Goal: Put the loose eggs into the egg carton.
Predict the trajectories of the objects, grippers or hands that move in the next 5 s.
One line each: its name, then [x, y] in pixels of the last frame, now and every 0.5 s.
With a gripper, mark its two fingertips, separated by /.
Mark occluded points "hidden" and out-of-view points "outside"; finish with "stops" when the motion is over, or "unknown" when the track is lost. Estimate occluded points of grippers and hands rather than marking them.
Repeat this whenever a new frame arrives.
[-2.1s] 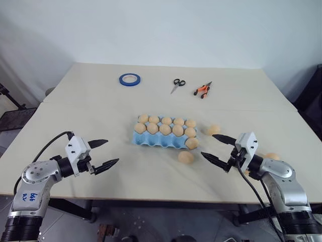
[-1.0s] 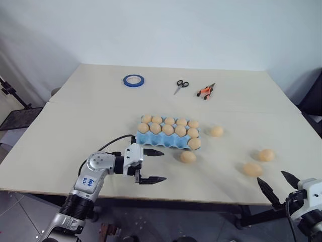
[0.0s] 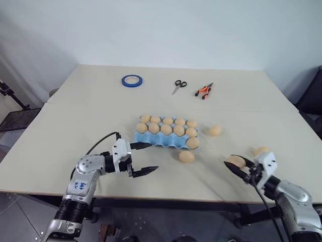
brown egg: [235, 162] [184, 132] [184, 142] [183, 142] [182, 142] [180, 141] hidden hidden hidden [182, 142] [181, 142]
brown egg: [262, 153] [264, 155] [266, 155] [266, 156] [264, 154] [262, 153] [228, 147] [185, 139] [166, 140] stops
left gripper: [152, 145]/[158, 167] [133, 145]/[142, 163] [134, 145]/[144, 163] [146, 145]/[154, 165] [158, 146]/[165, 168] [170, 147]/[176, 170] [154, 146]/[162, 167] [133, 145]/[145, 162] [126, 144]/[139, 160] [139, 142]/[150, 160] [155, 142]/[164, 162]
right gripper: [224, 161]/[231, 155] [175, 134]/[185, 127] [175, 140]/[187, 127] [202, 143]/[216, 134] [227, 146]/[242, 140] [252, 148]/[268, 147] [216, 145]/[228, 139] [173, 140]/[183, 131] [162, 139]/[174, 126] [205, 147]/[221, 135] [233, 154]/[254, 148]

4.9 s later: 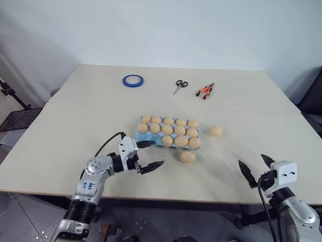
brown egg: [216, 132] [215, 131] [212, 131] [185, 132] [153, 136] [152, 138] [152, 140] [152, 140] [152, 140] [151, 140] hidden
brown egg: [188, 157] [187, 157] [186, 157] [184, 157] [184, 157] [185, 157] [187, 158] [186, 158] [185, 159] [175, 160] [153, 148]
left gripper: [155, 142]/[164, 162] [154, 142]/[164, 161] [151, 141]/[162, 160] [131, 140]/[145, 156] [111, 141]/[128, 154] [122, 144]/[136, 160] [136, 147]/[146, 166] [143, 150]/[151, 171] [135, 151]/[144, 171] [121, 149]/[134, 166] [109, 148]/[124, 162]
right gripper: [238, 160]/[261, 154] [212, 130]/[230, 125] [202, 129]/[218, 125] [174, 133]/[188, 124] [141, 138]/[152, 125] [174, 152]/[186, 137] [205, 165]/[217, 149] [200, 166]/[212, 150] [176, 168]/[184, 152] [163, 163]/[167, 153] [138, 148]/[147, 134]

